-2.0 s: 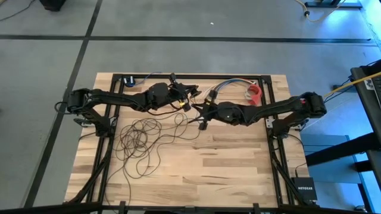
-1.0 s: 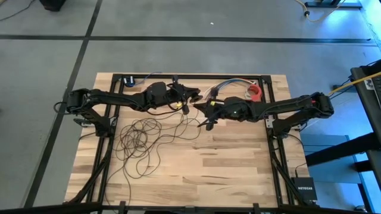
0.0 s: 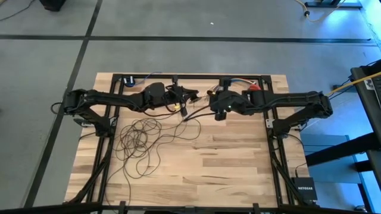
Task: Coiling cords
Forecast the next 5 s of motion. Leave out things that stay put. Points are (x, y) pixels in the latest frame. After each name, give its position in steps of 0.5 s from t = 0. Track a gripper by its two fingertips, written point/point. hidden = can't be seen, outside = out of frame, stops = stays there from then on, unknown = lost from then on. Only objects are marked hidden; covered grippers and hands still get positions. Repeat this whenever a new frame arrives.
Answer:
robot's left gripper: (197, 91)/(197, 91) (198, 95)/(198, 95) (199, 96)/(199, 96) (200, 97)/(200, 97) (200, 97)/(200, 97) (200, 99)/(200, 99) (200, 99)/(200, 99) (200, 100)/(200, 100) (200, 100)/(200, 100) (200, 101)/(200, 101) (201, 113)/(201, 113)
robot's right gripper: (212, 94)/(212, 94) (206, 101)/(206, 101) (202, 103)/(202, 102) (201, 110)/(202, 104) (212, 107)/(214, 100) (222, 124)/(223, 117) (220, 129)/(221, 123) (220, 128)/(221, 123) (220, 127)/(221, 121) (214, 115)/(215, 108) (204, 115)/(205, 107)

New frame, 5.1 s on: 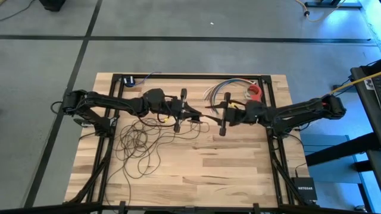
robot's left gripper: (201, 114)/(201, 114) (201, 115)/(201, 115) (201, 113)/(201, 113) (201, 114)/(201, 114) (201, 114)/(201, 114) (201, 114)/(201, 114) (202, 107)/(201, 112) (191, 100)/(192, 106) (205, 108)/(206, 113) (214, 106)/(217, 111) (214, 107)/(216, 111)
robot's right gripper: (204, 115)/(205, 108) (204, 118)/(204, 111) (206, 117)/(207, 110) (200, 118)/(201, 110) (201, 116)/(201, 113) (201, 114)/(201, 114) (202, 111)/(202, 111) (210, 103)/(210, 103) (220, 90)/(220, 90) stops

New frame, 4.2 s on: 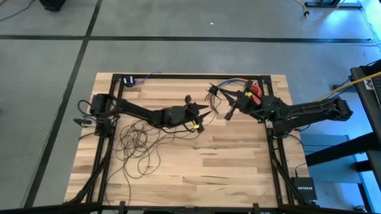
robot's left gripper: (210, 107)/(212, 112) (215, 107)/(217, 112) (214, 109)/(215, 110) (202, 96)/(202, 97) (191, 84)/(191, 84) (193, 86)/(193, 87) (205, 102)/(205, 102) (201, 109)/(202, 109) (206, 111)/(208, 116) (210, 118)/(211, 123) (208, 120)/(209, 125)
robot's right gripper: (220, 90)/(220, 90) (220, 90)/(220, 90) (219, 90)/(220, 90) (218, 92)/(218, 92) (217, 96)/(217, 96) (213, 96)/(214, 96) (213, 89)/(213, 89) stops

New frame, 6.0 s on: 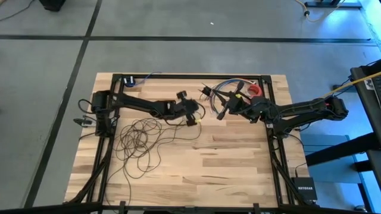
robot's left gripper: (195, 104)/(195, 105) (181, 84)/(181, 84) (182, 86)/(182, 86) (205, 107)/(205, 107) (213, 106)/(213, 106) (205, 104)/(205, 104) (200, 103)/(200, 103) (187, 87)/(187, 87) (182, 81)/(182, 81) (191, 96)/(191, 96) (210, 112)/(210, 112)
robot's right gripper: (213, 90)/(213, 90) (210, 97)/(210, 97) (212, 94)/(212, 94) (213, 87)/(213, 87) (211, 87)/(212, 87) (217, 86)/(217, 86) (219, 86)/(220, 86) (216, 96)/(216, 96) (215, 100)/(215, 100) (214, 91)/(214, 91) (214, 84)/(214, 84)

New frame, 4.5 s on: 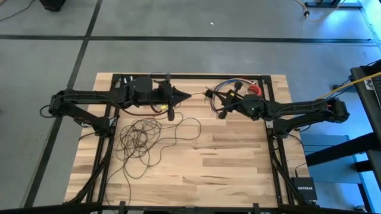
black cord with plug: (149, 137) (152, 139) (156, 142) stops
robot's left gripper: (191, 96)/(191, 96) (210, 112)/(210, 112) (214, 120)/(214, 120) (220, 120)/(220, 120) (214, 126)/(214, 126) (208, 121)/(208, 121) (202, 113)/(202, 119) (198, 112)/(198, 118) (206, 111)/(207, 117) (212, 108)/(213, 114) (213, 111)/(213, 115)
robot's right gripper: (214, 91)/(214, 91) (214, 84)/(214, 84) (213, 82)/(213, 82) (210, 85)/(210, 85) (209, 86)/(209, 85) (212, 85)/(212, 84) stops

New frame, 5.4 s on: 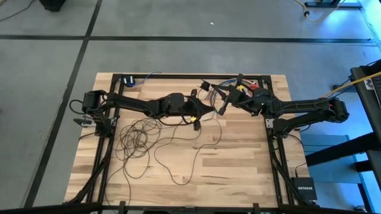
robot's left gripper: (214, 108)/(214, 108) (209, 94)/(209, 94) (197, 85)/(197, 85) (197, 93)/(197, 93) (208, 99)/(208, 99) (201, 112)/(201, 113) (201, 112)/(201, 117) (209, 118)/(210, 123) (215, 120)/(215, 125) (217, 118)/(217, 122) (217, 118)/(217, 123)
robot's right gripper: (211, 85)/(212, 85) (210, 87)/(210, 87) (210, 93)/(210, 93) (212, 91)/(212, 90) (209, 87)/(209, 87) (210, 85)/(211, 85) (210, 87)/(210, 87) stops

